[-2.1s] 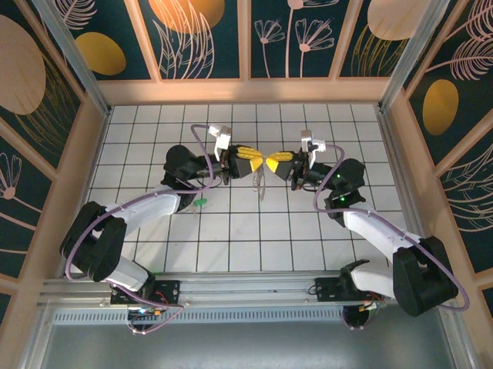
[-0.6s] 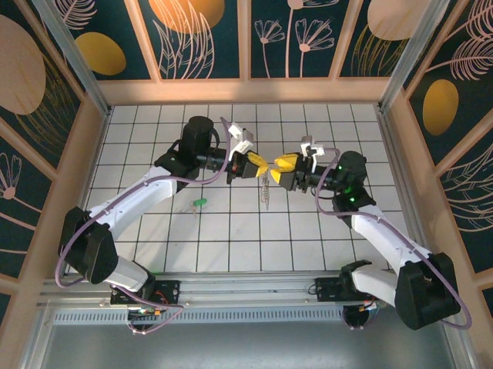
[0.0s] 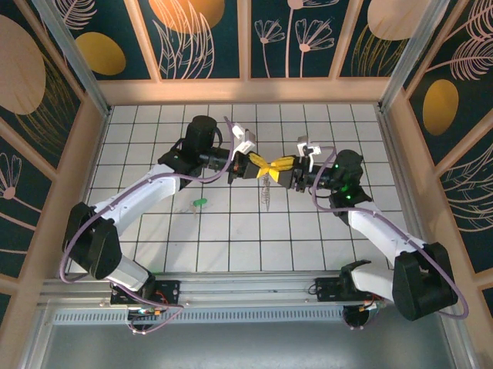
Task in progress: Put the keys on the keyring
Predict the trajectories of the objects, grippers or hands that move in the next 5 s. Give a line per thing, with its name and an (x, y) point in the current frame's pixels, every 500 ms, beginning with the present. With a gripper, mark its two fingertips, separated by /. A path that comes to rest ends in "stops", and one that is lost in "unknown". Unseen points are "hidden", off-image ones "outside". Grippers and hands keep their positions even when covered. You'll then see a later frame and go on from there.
robot's left gripper: (268, 169)/(268, 169) (266, 160)/(267, 168) (257, 153)/(258, 162) (261, 157)/(261, 165) (264, 160)/(263, 168) (265, 163)/(265, 163) (267, 164)/(267, 164) (265, 168)/(265, 168) (265, 171)/(265, 171) (263, 163)/(265, 169) (253, 157)/(255, 163)
robot's right gripper: (271, 170)/(272, 165) (272, 165)/(272, 165) (276, 158)/(276, 158) (269, 161)/(269, 161) (268, 162)/(268, 162) (267, 162)/(267, 162) (278, 164)/(280, 155) (273, 172)/(275, 163) (267, 173)/(267, 167) (268, 169)/(268, 169) (273, 162)/(273, 162)

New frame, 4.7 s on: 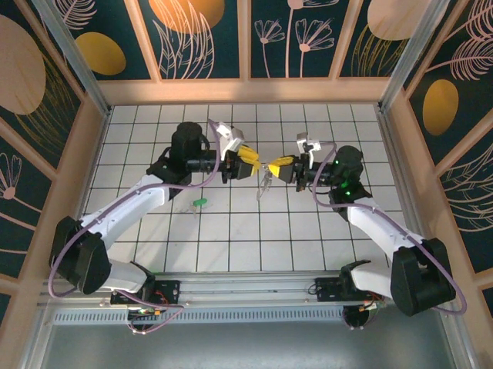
metal key holder with rings: (265, 182) (267, 181) (263, 182) (262, 183) (262, 183) (263, 184) (253, 178) (243, 161) (234, 142) (223, 128) (212, 114)
robot's left gripper: (258, 157)/(260, 164) (255, 157)/(256, 163) (260, 160)/(260, 167) (263, 163)/(262, 168) (263, 164)/(263, 167) (263, 164)/(263, 164) (252, 155)/(252, 155) (238, 143)/(238, 143) (222, 118)/(222, 118) (202, 88)/(202, 88) (188, 79)/(188, 79)
robot's right gripper: (271, 166)/(271, 166) (273, 160)/(273, 160) (268, 161)/(268, 161) (267, 162)/(267, 162) (266, 162)/(266, 162) (273, 161)/(275, 153) (288, 157)/(294, 153) (262, 181)/(267, 179) (227, 193)/(234, 191) (201, 199)/(208, 195) (188, 203)/(195, 197)

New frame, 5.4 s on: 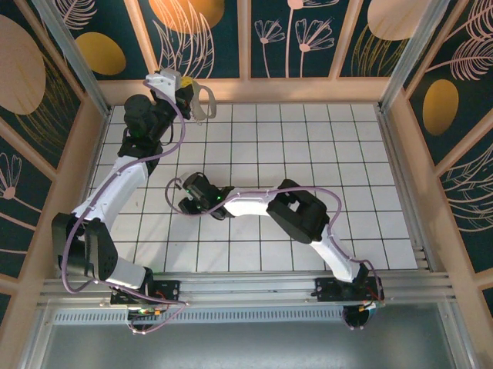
metal key holder with rings: (203, 102) (202, 101) (209, 113) (215, 125) (218, 131) (217, 132) stops
robot's left gripper: (189, 79)/(189, 79) (191, 78)/(191, 78) (199, 82)/(199, 82) (208, 105)/(208, 105) (208, 112)/(208, 112) stops
robot's right gripper: (184, 204)/(192, 198) (212, 201)/(220, 196) (264, 205)/(273, 202) (266, 197)/(275, 195) (266, 206)/(273, 205) (264, 205)/(268, 204) (263, 204)/(268, 202) (262, 205)/(267, 204) (264, 203)/(264, 203) (262, 200)/(270, 198) (257, 208)/(266, 204)

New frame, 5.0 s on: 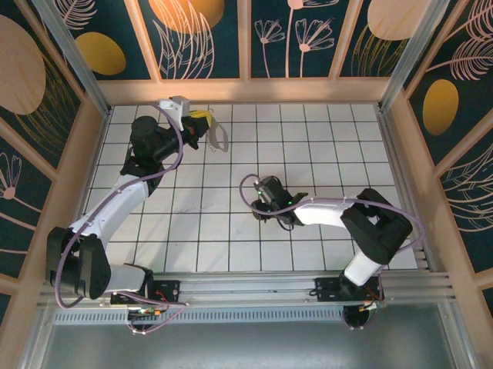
metal key holder with rings: (217, 135) (217, 135) (217, 135) (217, 135) (217, 135) (217, 135) (218, 135) (218, 135) (220, 137) (237, 154) (248, 166)
key with green tag: (263, 213) (263, 213) (263, 214) (263, 214) (263, 214) (258, 216) (263, 211) (267, 210) (277, 192) (283, 173) (283, 169)
robot's left gripper: (209, 114)/(209, 114) (209, 114)/(209, 114) (209, 114)/(209, 114) (209, 114)/(210, 114) (209, 114)/(209, 114) (209, 114)/(209, 114) (209, 113)/(209, 113) (210, 113)/(210, 113) (210, 114)/(210, 114) (234, 130)/(234, 130) (241, 146)/(241, 146)
robot's right gripper: (257, 208)/(266, 204) (260, 206)/(263, 204) (267, 201)/(270, 200) (261, 206)/(270, 203) (260, 210)/(268, 207) (263, 207)/(263, 207) (272, 200)/(272, 200) (275, 203)/(275, 203) (277, 198)/(277, 198) (287, 159)/(287, 159) (288, 158)/(288, 158)

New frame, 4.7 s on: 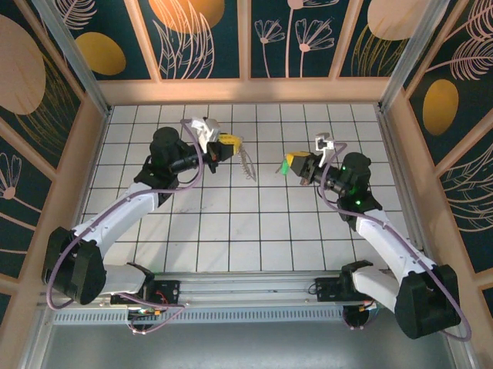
metal key holder with rings: (247, 164) (248, 167) (252, 173) (261, 179) (263, 179) (263, 180) (263, 181) (265, 181) (264, 180) (266, 178) (267, 175)
key with green tag: (283, 168) (284, 170) (275, 171) (269, 168) (268, 167) (266, 168) (263, 168) (268, 165) (268, 167) (268, 166) (268, 162)
robot's left gripper: (239, 141)/(239, 141) (241, 147)/(241, 147) (248, 154)/(248, 154) (261, 160)/(261, 160) (264, 163)/(264, 163) (265, 163)/(265, 163) (264, 164)/(264, 164) (264, 163)/(264, 163) (265, 162)/(265, 162) (265, 159)/(265, 159) (266, 155)/(266, 155)
robot's right gripper: (289, 156)/(289, 155) (287, 162)/(287, 162) (279, 161)/(279, 161) (274, 159)/(274, 159) (271, 158)/(271, 158) (269, 160)/(269, 160) (266, 158)/(266, 158) (275, 158)/(275, 158) (274, 163)/(274, 163) (274, 165)/(279, 160) (288, 157)/(293, 152)

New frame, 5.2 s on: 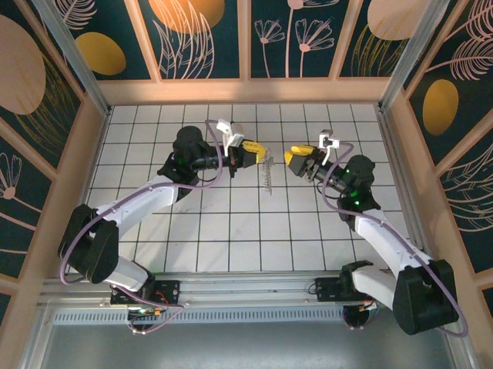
metal key holder with rings: (267, 174) (266, 169) (265, 168) (264, 171) (268, 174) (267, 168) (265, 165) (262, 163) (258, 161) (256, 161) (254, 163)
key with green tag: (268, 159) (269, 158) (269, 157) (269, 165) (269, 165) (267, 160) (265, 153) (261, 152) (258, 150) stops
robot's left gripper: (265, 151)/(265, 151) (267, 149)/(267, 149) (268, 148)/(268, 148) (267, 147)/(267, 147) (267, 147)/(267, 147) (267, 147)/(267, 147) (255, 130)/(257, 135) (254, 123)/(256, 129) (251, 131)/(252, 136) (253, 135)/(253, 139) (256, 138)/(257, 141)
robot's right gripper: (286, 153)/(292, 149) (280, 147)/(284, 143) (274, 151)/(277, 146) (272, 150)/(272, 149) (271, 150)/(272, 148) (270, 147)/(270, 147) (271, 146)/(271, 146) (262, 139)/(262, 138) (261, 140)/(261, 140) stops

